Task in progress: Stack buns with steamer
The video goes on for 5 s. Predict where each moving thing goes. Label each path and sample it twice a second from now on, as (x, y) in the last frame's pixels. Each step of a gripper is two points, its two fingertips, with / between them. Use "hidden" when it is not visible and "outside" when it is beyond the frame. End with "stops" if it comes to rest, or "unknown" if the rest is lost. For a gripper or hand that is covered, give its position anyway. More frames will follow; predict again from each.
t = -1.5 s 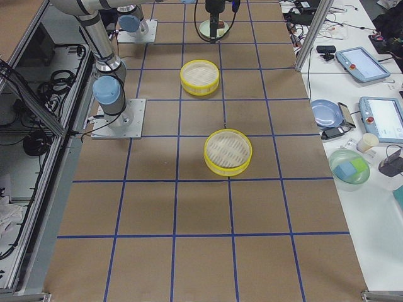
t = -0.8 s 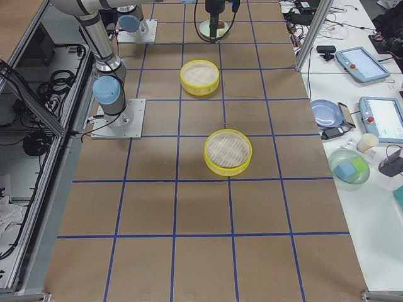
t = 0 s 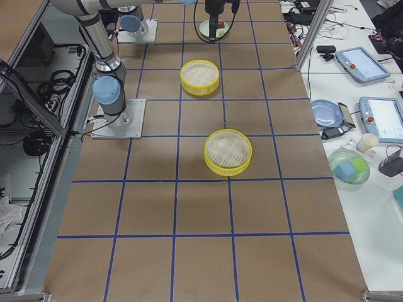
yellow steamer basket: (228, 152) (228, 152) (228, 152) (228, 152) (228, 152) (226, 153) (222, 154) (218, 153) (216, 142) (214, 128) (212, 115)
robot's left gripper: outside outside (223, 1)/(223, 8) (229, 16)/(230, 23) (228, 26)/(229, 32) (224, 30)/(224, 35) (222, 33)/(222, 36) (224, 30)/(224, 30) (225, 28)/(225, 30) (228, 26)/(230, 31) (227, 30)/(230, 35)
robot's right gripper: (214, 32)/(212, 44) (214, 32)/(213, 44) (214, 39)/(214, 51) (213, 74)/(214, 88) (219, 113)/(223, 129) (224, 148)/(229, 164) (224, 167)/(227, 176) (225, 172)/(225, 173) (222, 158)/(223, 160) (217, 134)/(217, 135) (214, 126)/(215, 127)

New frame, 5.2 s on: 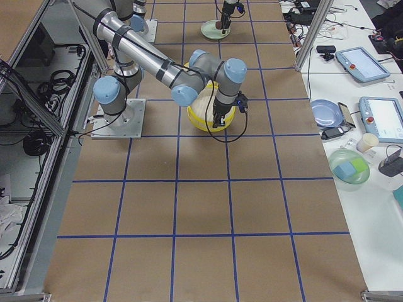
yellow steamer basket: (211, 110) (211, 110) (211, 110) (211, 109) (212, 108) (209, 95) (207, 78) (204, 66) (203, 68) stops
robot's left gripper: (226, 32)/(228, 36) (226, 31)/(226, 32) (220, 37)/(220, 37) (209, 55)/(209, 55) (199, 66)/(200, 66) (198, 62)/(200, 66) (214, 41)/(218, 47) (226, 16)/(228, 23) (227, 10)/(227, 18) (226, 15)/(224, 23) (226, 19)/(223, 26)
robot's right gripper: (214, 126)/(214, 127) (214, 125)/(214, 127) (214, 125)/(214, 127) (214, 125)/(214, 126) (214, 123)/(214, 125) (211, 117)/(211, 119) (205, 95)/(205, 96) (203, 74)/(203, 75) (201, 77)/(201, 78) (200, 79)/(200, 80) (199, 80)/(199, 81)

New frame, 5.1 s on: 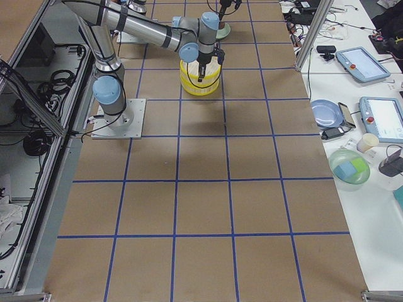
brown bun: (220, 25) hidden hidden hidden hidden hidden hidden (197, 57) (196, 72) stops
robot's left gripper: (226, 20)/(223, 26) (225, 23)/(222, 30) (223, 27)/(221, 29) (227, 18)/(227, 19) (224, 19)/(224, 19) (211, 35)/(211, 35) (196, 53)/(196, 53) (195, 55)/(195, 56) (199, 48)/(199, 52) (217, 18)/(217, 27) outside
robot's right gripper: (199, 80)/(199, 81) (198, 82)/(198, 84) (203, 73)/(203, 82) (212, 37)/(212, 48) (217, 18)/(216, 30) (220, 20)/(220, 32) stops

